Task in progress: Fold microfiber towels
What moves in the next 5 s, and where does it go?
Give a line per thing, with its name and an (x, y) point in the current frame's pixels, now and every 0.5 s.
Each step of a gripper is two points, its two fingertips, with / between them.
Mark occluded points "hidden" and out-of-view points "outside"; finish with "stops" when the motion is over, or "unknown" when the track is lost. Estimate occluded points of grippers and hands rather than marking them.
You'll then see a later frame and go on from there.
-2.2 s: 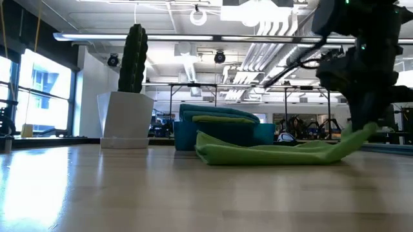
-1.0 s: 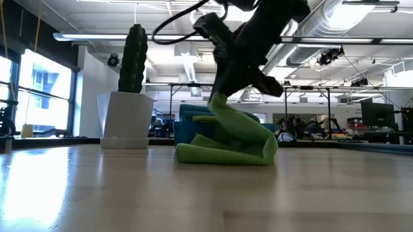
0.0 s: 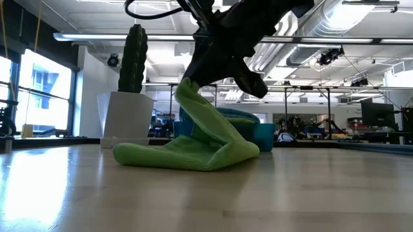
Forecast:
green microfiber towel: (190, 137) (167, 138) (153, 138) (145, 145) (138, 153) (139, 153) (194, 152) (221, 152) (234, 152) stops
robot's right gripper: (182, 92)/(182, 92) (159, 93)/(159, 93) (140, 97)/(140, 97) (122, 68)/(131, 82) (118, 65)/(131, 85) (183, 143)/(192, 146) (249, 166)/(254, 163) (278, 115)/(280, 115) (179, 85)/(187, 92) (171, 119)/(186, 124) (184, 148)/(199, 144)

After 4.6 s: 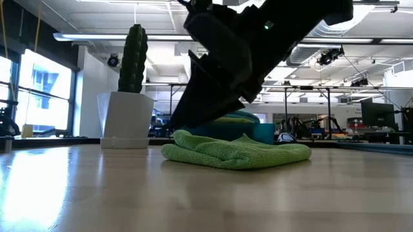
green microfiber towel: (234, 152) (234, 152) (234, 152) (234, 152) (223, 152) (242, 131) (261, 109) (279, 81) (271, 91) (232, 101) (216, 104)
robot's right gripper: (174, 126)/(189, 127) (186, 149)/(200, 144) (195, 137)/(210, 131) (194, 165)/(212, 159) (203, 179)/(208, 177) (202, 156)/(202, 157) (228, 91)/(228, 91) (264, 54)/(264, 54) (266, 71)/(266, 71) (216, 89)/(216, 89) (198, 106)/(198, 106)

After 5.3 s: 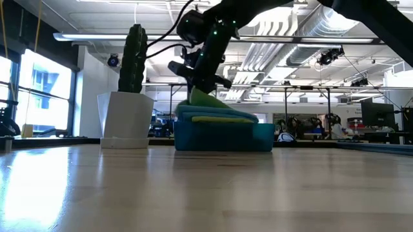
robot's left gripper: outside outside outside outside outside outside outside outside outside (132, 20)/(133, 13) (108, 46)/(110, 40)
robot's right gripper: (189, 104)/(191, 105) (194, 79)/(204, 82) (247, 53)/(253, 53) (301, 53)/(309, 61) (324, 59)/(328, 71) (322, 70)/(325, 83) (315, 77)/(317, 91) stops

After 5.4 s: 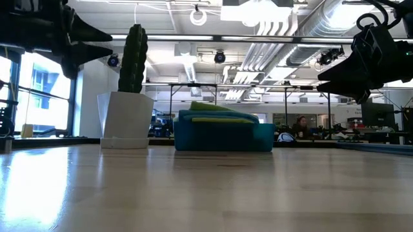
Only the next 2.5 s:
robot's left gripper: (112, 49)/(112, 37) (110, 61)/(109, 49) stops

